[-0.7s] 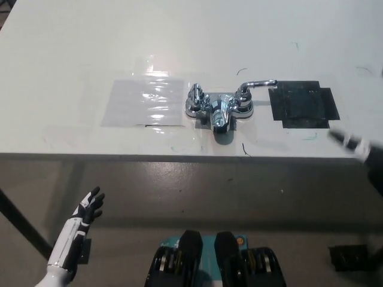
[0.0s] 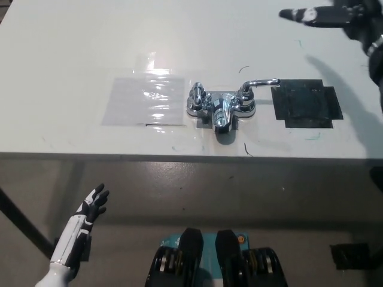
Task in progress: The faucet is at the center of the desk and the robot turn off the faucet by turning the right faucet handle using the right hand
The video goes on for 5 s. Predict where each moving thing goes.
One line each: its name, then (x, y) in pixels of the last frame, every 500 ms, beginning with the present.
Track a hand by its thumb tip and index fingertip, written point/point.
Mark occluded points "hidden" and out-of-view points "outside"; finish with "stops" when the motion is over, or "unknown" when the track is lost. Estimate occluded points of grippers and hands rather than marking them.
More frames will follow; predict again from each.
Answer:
chrome faucet lever handle: (251, 90) (251, 90) (251, 90) (251, 90) (251, 90) (249, 90) (246, 92) (241, 93) stops
left robot hand: (108, 191)/(103, 184) (111, 186)/(106, 179) (113, 184)/(109, 177) (115, 184)/(110, 177) (116, 183)/(111, 176) (116, 179)/(111, 172) (115, 178)/(110, 171) stops
right robot hand: (279, 14)/(302, 0) (258, 55)/(274, 23) (249, 82)/(262, 41) (246, 87)/(260, 48) (239, 87)/(252, 48) (238, 92)/(249, 55) (231, 107)/(240, 69) (224, 115)/(232, 72) (211, 113)/(229, 67) (204, 104)/(238, 63) (205, 99)/(250, 69)

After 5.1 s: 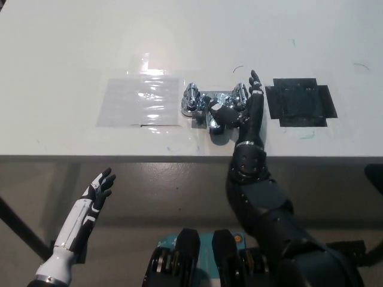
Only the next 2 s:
right robot hand: (206, 98)/(253, 71) (229, 71)/(289, 50) (276, 58)/(339, 50) (309, 123)/(367, 100) (284, 213)/(344, 149)

